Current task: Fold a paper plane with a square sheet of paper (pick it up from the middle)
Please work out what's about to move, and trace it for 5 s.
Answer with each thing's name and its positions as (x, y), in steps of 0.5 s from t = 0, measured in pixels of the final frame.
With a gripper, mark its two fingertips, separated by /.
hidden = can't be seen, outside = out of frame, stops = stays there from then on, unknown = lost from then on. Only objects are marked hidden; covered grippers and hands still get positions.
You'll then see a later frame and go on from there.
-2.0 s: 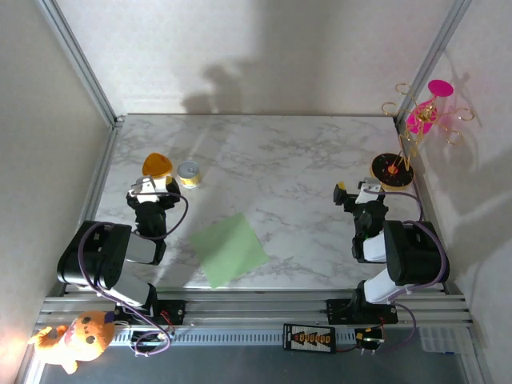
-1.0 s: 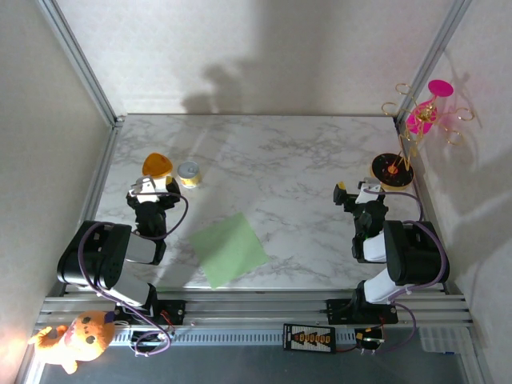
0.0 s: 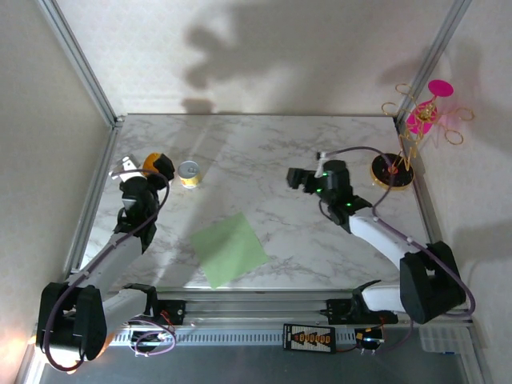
green square paper sheet: (229, 249) (229, 249) (229, 249) (253, 226) (266, 211) stops
robot's left gripper: (136, 171)/(159, 156) (142, 181)/(165, 166) (143, 181)/(165, 166) (153, 183)/(176, 169) (183, 183)/(206, 172) (234, 196)/(261, 192) (256, 205)/(282, 206) (260, 204)/(283, 206) (258, 202)/(282, 203) (251, 197)/(278, 197) (253, 204)/(277, 205)
robot's right gripper: (292, 171)/(317, 173) (230, 210)/(244, 209) (225, 218)/(238, 217) (256, 194)/(270, 197) (277, 183)/(292, 190) (308, 174)/(332, 186) (328, 176)/(352, 189) (329, 178)/(352, 191) stops

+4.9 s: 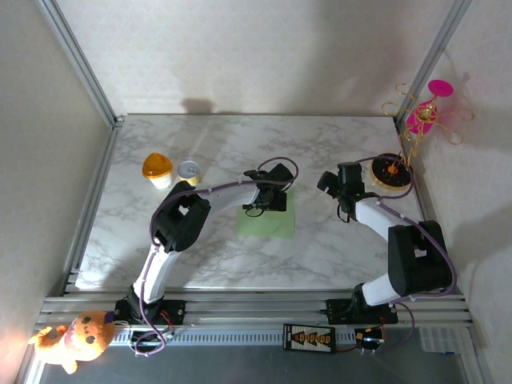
green square paper sheet: (266, 211) (266, 210) (264, 209) (263, 208) (260, 210) (259, 211) stops
robot's left gripper: (254, 204)/(278, 205) (255, 203)/(274, 204) (260, 200)/(268, 199) (262, 197)/(268, 196) (250, 204)/(255, 203) (249, 205)/(256, 203) (238, 209)/(256, 205) (240, 212)/(251, 209) (239, 212)/(247, 211) stops
robot's right gripper: (327, 181)/(350, 194) (327, 181)/(350, 194) (322, 176)/(343, 188) (292, 180)/(303, 185) (267, 203)/(271, 204) (265, 207)/(266, 208) (264, 207)/(266, 208) (264, 199)/(270, 202) (272, 195)/(280, 198) (269, 202)/(275, 204) (269, 201)/(275, 204)

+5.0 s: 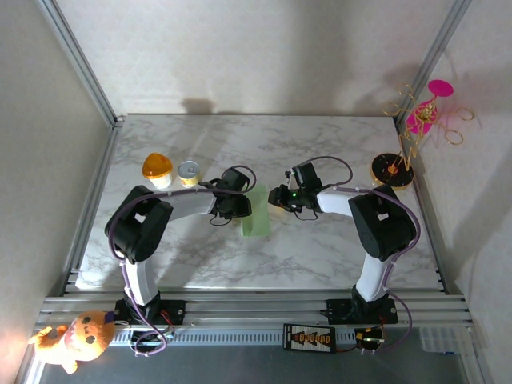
robot's left gripper: (238, 213)/(246, 212) (238, 214)/(246, 212) (238, 214)/(246, 212) (238, 214)/(246, 212) (238, 214)/(246, 212) (238, 214)/(245, 212) (238, 214)/(246, 212) (238, 214)/(245, 212) (238, 213)/(247, 210) (232, 206)/(241, 203) (252, 202)/(255, 201)
robot's right gripper: (269, 201)/(275, 204) (268, 200)/(273, 202) (265, 201)/(270, 203) (260, 203)/(262, 204) (261, 207)/(262, 207) (261, 198)/(263, 198) (260, 202)/(262, 202) (261, 206)/(262, 207) stops

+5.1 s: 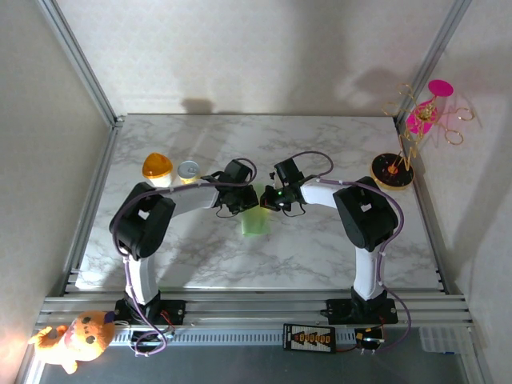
robot's left gripper: (253, 204)/(255, 204) (253, 206)/(255, 205) (251, 207)/(253, 206) (233, 207)/(236, 206) (251, 211)/(253, 210) (238, 217)/(240, 215) (248, 207)/(251, 206) (232, 209)/(235, 207) (246, 214)/(248, 212) (239, 222)/(242, 221) (248, 219)/(250, 218)

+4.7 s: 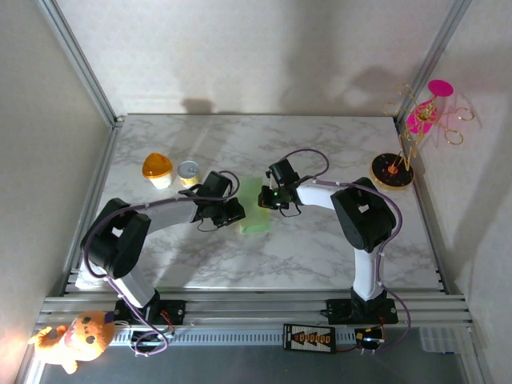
robot's left gripper: (241, 218)/(243, 217) (246, 223)/(248, 222) (236, 236)/(238, 235) (246, 205)/(248, 204) (245, 199)/(247, 198) (238, 195)/(240, 193) (242, 188)/(244, 187) (241, 190)/(244, 189) (231, 178)/(233, 177) (242, 182)/(244, 181) (238, 184)/(241, 182)

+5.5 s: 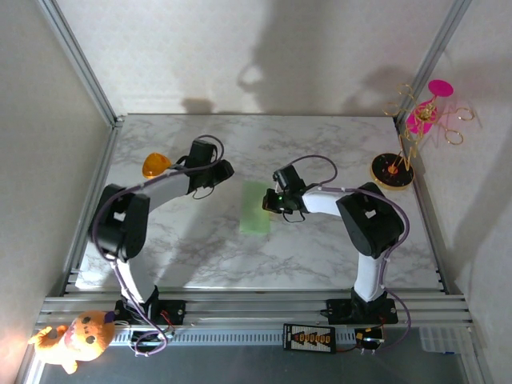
robot's left gripper: (222, 176)/(230, 171) (225, 192)/(231, 188) (247, 207)/(248, 206) (247, 209)/(248, 208) (249, 211)/(250, 210) (247, 214)/(248, 214) stops
robot's right gripper: (266, 207)/(266, 207) (262, 199)/(265, 199) (251, 196)/(251, 196) (246, 193)/(246, 193) (246, 193)/(246, 193) (246, 193)/(247, 193) (246, 193)/(246, 193) (250, 195)/(250, 195) (246, 194)/(247, 194) (247, 190)/(247, 190) (256, 179)/(257, 179)

